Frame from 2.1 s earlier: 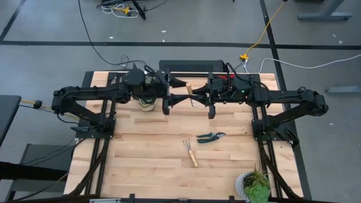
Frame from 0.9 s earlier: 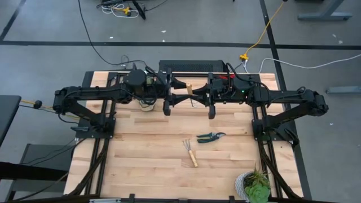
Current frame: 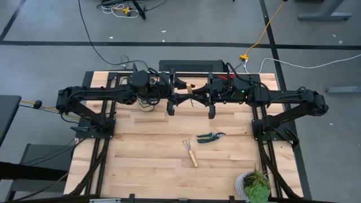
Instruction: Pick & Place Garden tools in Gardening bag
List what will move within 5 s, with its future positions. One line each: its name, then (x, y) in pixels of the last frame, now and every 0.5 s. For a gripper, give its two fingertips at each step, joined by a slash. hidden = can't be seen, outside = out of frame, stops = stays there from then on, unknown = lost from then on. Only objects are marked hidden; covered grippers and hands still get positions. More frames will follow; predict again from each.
small rake with wooden handle: (191, 95) (191, 95) (191, 95) (191, 95) (191, 95) (191, 95) (190, 96) (187, 96) (183, 95) (182, 96) (181, 99)
robot's left gripper: (195, 86)/(195, 95) (195, 88)/(195, 93) (195, 88)/(195, 92) (195, 89)/(195, 92) (195, 89)/(195, 92) (195, 89)/(195, 92) (194, 89)/(194, 92) (188, 86)/(188, 89) (187, 89)/(187, 92) stops
robot's right gripper: (189, 96)/(189, 94) (189, 96)/(189, 94) (189, 96)/(189, 94) (189, 96)/(189, 94) (189, 96)/(189, 94) (189, 97)/(189, 93) (190, 98)/(190, 90) (193, 97)/(193, 90) (193, 97)/(193, 93) (194, 97)/(194, 97) (202, 92)/(202, 92)

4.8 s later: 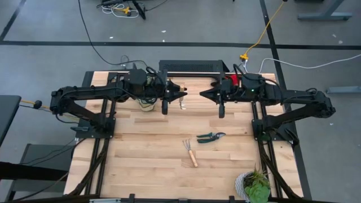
small rake with wooden handle: (182, 97) (180, 101) (169, 101) (156, 99) (145, 94) (142, 92) (146, 93) (149, 98) (148, 96) (147, 93) (146, 92)
robot's left gripper: (187, 90)/(187, 93) (185, 94)/(185, 97) (178, 99)/(179, 102) (163, 97)/(164, 100) (149, 89)/(150, 92) (147, 87)/(148, 90) (151, 88)/(152, 91) (155, 94)/(155, 97) (152, 88)/(153, 91) (150, 80)/(151, 82) (150, 81)/(151, 84)

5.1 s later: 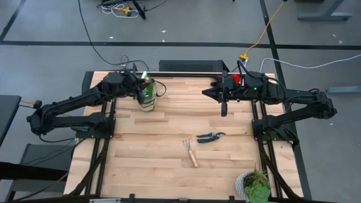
robot's left gripper: (149, 81)/(151, 83) (151, 81)/(153, 83) (154, 83)/(156, 85) (154, 82)/(156, 85) (153, 83)/(156, 87) (155, 82)/(159, 88) (158, 87)/(161, 93) (166, 104)/(166, 110) (167, 109)/(166, 114) (164, 103)/(164, 108) (163, 100)/(163, 106)
robot's right gripper: (202, 93)/(202, 93) (202, 93)/(202, 93) (202, 93)/(202, 93) (202, 93)/(202, 93) (202, 93)/(202, 93) (202, 93)/(202, 93) (202, 93)/(202, 93) (202, 93)/(202, 93) (203, 97)/(203, 97) (205, 99)/(205, 99) (203, 104)/(203, 104)

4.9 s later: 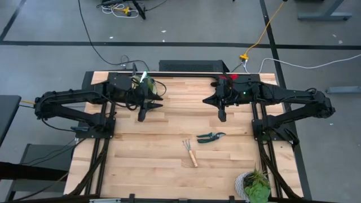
robot's right gripper: (203, 102)/(203, 102) (202, 115)/(202, 115) (202, 123)/(202, 122) (203, 128)/(203, 123) (203, 131)/(203, 123) (208, 137)/(207, 130) (207, 139)/(206, 132) stops

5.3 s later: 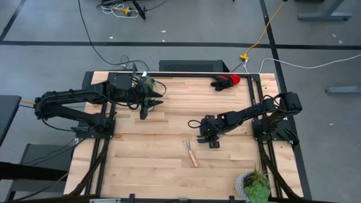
green pruning shears: (210, 137) (210, 137) (210, 136) (208, 131) (206, 121) (203, 111) (203, 102) (203, 92) (203, 84) (205, 80) (207, 74)
robot's left gripper: (163, 97)/(163, 102) (163, 97)/(163, 102) (163, 97)/(163, 102) (163, 96)/(163, 102) (163, 96)/(163, 101) (164, 95)/(164, 100) (164, 95)/(164, 100) (164, 95)/(164, 100) (165, 93)/(165, 98) (166, 87)/(167, 92) (168, 76)/(170, 81)
robot's right gripper: (205, 138)/(205, 133) (205, 137)/(205, 135) (205, 137)/(205, 135) (202, 131)/(202, 129) (201, 126)/(201, 124) (198, 110)/(198, 108) (199, 99)/(200, 97) (200, 87)/(201, 86) (201, 80)/(202, 79) (202, 78)/(203, 76) (207, 67)/(208, 66)

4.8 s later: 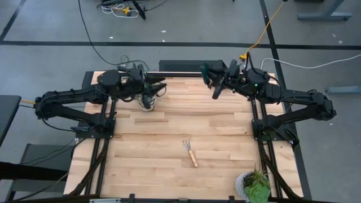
green pruning shears: (206, 76) (208, 71) stops
robot's left gripper: (165, 79)/(167, 84) (173, 73)/(175, 78) (175, 70)/(178, 75) (181, 63)/(185, 70) (183, 64)/(188, 73) (185, 61)/(190, 70) (197, 58)/(202, 67) (200, 57)/(206, 65) (203, 58)/(209, 66) stops
robot's right gripper: (205, 71)/(206, 69) (207, 66)/(208, 65) (207, 66)/(208, 65) (207, 65)/(209, 63) (208, 65)/(209, 63) (208, 65)/(209, 63) (209, 63)/(210, 62) (209, 62)/(211, 61) (210, 61)/(212, 59) (210, 61)/(211, 60) (208, 63)/(209, 61)

